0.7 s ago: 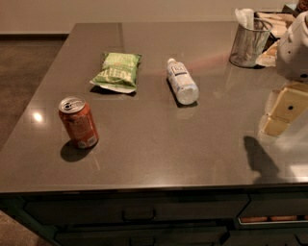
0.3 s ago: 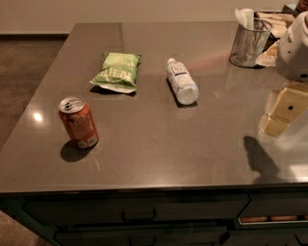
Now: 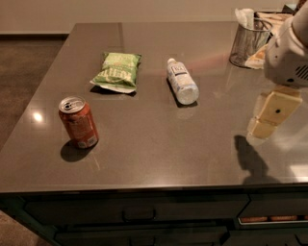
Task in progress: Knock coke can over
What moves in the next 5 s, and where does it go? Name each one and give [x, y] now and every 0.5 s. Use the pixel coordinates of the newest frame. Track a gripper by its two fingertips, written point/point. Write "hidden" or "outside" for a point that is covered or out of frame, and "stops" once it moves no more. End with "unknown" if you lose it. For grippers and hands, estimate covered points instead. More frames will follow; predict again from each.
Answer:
red coke can: [79, 123] [79, 123] [79, 123] [79, 123] [79, 123] [79, 123] [79, 123] [79, 123] [82, 118] [89, 109] [102, 98]
robot gripper: [254, 142]/[252, 124] [228, 147]/[227, 128] [193, 150]/[194, 130] [153, 152]/[155, 132] [114, 154]/[116, 134] [80, 150]/[85, 131] [56, 147]/[62, 127] [55, 139]/[62, 120] [58, 128]/[64, 114] [62, 117]/[67, 105] [76, 109]/[80, 97]

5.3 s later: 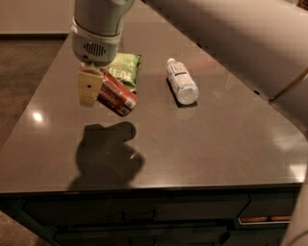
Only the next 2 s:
red coke can: [112, 92] [129, 93] [140, 98] [141, 104] [138, 106]
robot gripper: [87, 106]/[90, 94] [107, 107]/[109, 95] [119, 113]/[121, 100] [122, 121]/[123, 106] [121, 127]/[121, 109]

